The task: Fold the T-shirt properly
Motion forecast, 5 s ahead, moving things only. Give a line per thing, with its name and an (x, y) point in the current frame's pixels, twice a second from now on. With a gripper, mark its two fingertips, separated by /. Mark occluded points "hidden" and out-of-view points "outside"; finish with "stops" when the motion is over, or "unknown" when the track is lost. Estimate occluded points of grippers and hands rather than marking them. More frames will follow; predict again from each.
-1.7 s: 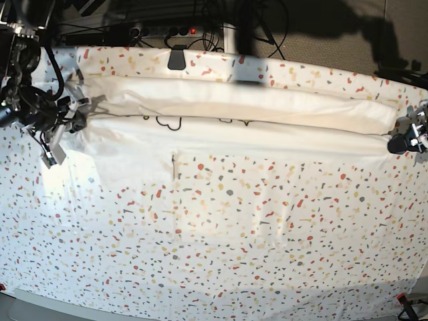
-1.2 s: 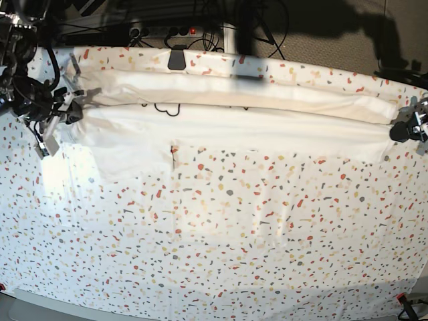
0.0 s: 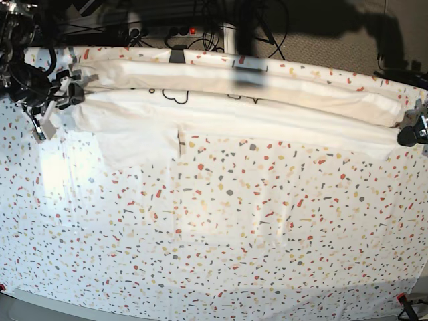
robot's left gripper: (400, 139)/(400, 140) (405, 159)/(405, 159) (397, 173)/(396, 173) (401, 162)/(400, 162) (401, 149)/(400, 149) (407, 160)/(396, 154) (413, 153)/(402, 148) (410, 159)/(402, 160) (412, 189)/(404, 189) (413, 191)/(405, 191) (415, 193)/(406, 193)
robot's right gripper: (83, 109)/(73, 114) (74, 121)/(64, 126) (73, 121)/(62, 126) (65, 118)/(54, 123) (67, 120)/(56, 124) (75, 134)/(56, 141) (74, 168)/(54, 175) (74, 167)/(54, 174) (127, 158)/(106, 171) (148, 183)/(131, 194) (138, 114)/(120, 128)

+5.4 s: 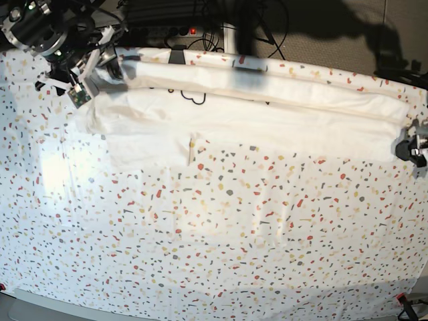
white T-shirt: (229, 113) (229, 113) (229, 113) (229, 113) (226, 113) (221, 113) (216, 112) (205, 112) (202, 111) stops
robot's left gripper: (414, 157)/(399, 158) (405, 140)/(390, 138) (393, 129)/(380, 131) (397, 132)/(388, 134) (390, 130)/(381, 133) (382, 131)/(381, 131) (347, 139)/(346, 139) (278, 126)/(277, 125) (256, 116)/(255, 115) (255, 123)/(246, 113) (305, 144)/(290, 133)
robot's right gripper: (125, 83)/(105, 99) (127, 72)/(107, 87) (126, 70)/(107, 86) (126, 70)/(107, 86) (126, 70)/(107, 86) (126, 70)/(107, 86) (133, 73)/(113, 89) (132, 75)/(112, 90) (132, 75)/(112, 90) (133, 85)/(113, 100) (128, 98)/(107, 113)

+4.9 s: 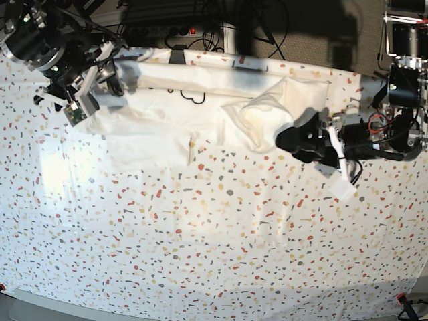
white T-shirt: (201, 110) (201, 110) (187, 110) (186, 110) (185, 110) (184, 111) (184, 111) (184, 118) (171, 129) (184, 129) (198, 129)
robot's left gripper: (291, 150)/(279, 137) (317, 133)/(298, 126) (272, 134)/(253, 124) (290, 142)/(269, 132) (285, 142)/(264, 132) (287, 142)/(265, 132) (294, 138)/(272, 128) (295, 127)/(273, 118) (280, 143)/(256, 134) (279, 173)/(255, 163) (314, 198)/(288, 188)
robot's right gripper: (126, 98)/(105, 113) (132, 97)/(112, 112) (131, 97)/(111, 112) (71, 104)/(52, 107) (73, 112)/(60, 112) (60, 110)/(48, 110) (77, 104)/(69, 101) (88, 114)/(87, 113) (75, 152)/(73, 152) (66, 183)/(66, 183) (138, 160)/(137, 161)

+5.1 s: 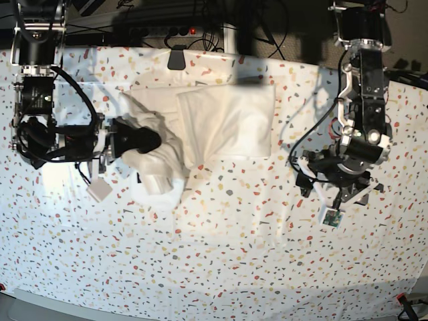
white T-shirt: (200, 129) (219, 123) (233, 120) (233, 120) (231, 119) (230, 123) (228, 128) (221, 136) (214, 138) (211, 137) (211, 138)
robot's left gripper: (326, 200)/(299, 191) (329, 202)/(302, 193) (331, 202)/(304, 194) (335, 202)/(308, 194) (308, 150)/(280, 138) (286, 88)/(260, 78) (276, 104)/(254, 99) (278, 134)/(256, 131) (268, 150)/(246, 146) (249, 168)/(226, 160) (277, 200)/(251, 192)
robot's right gripper: (149, 157)/(148, 158) (236, 138)/(235, 139) (276, 134)/(275, 136) (269, 135)/(260, 146) (202, 201)/(188, 209) (211, 200)/(198, 208) (204, 165)/(191, 173) (185, 151)/(172, 159) (188, 126)/(177, 132) (197, 121)/(187, 127) (154, 170)/(142, 174)

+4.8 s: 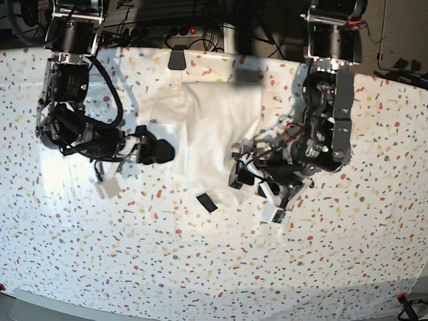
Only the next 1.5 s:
robot's left gripper: (256, 189)/(232, 180) (317, 165)/(292, 156) (364, 86)/(342, 75) (360, 15)/(341, 10)
robot's right gripper: (174, 160)/(163, 165) (123, 142)/(108, 148) (86, 56)/(71, 61) outside

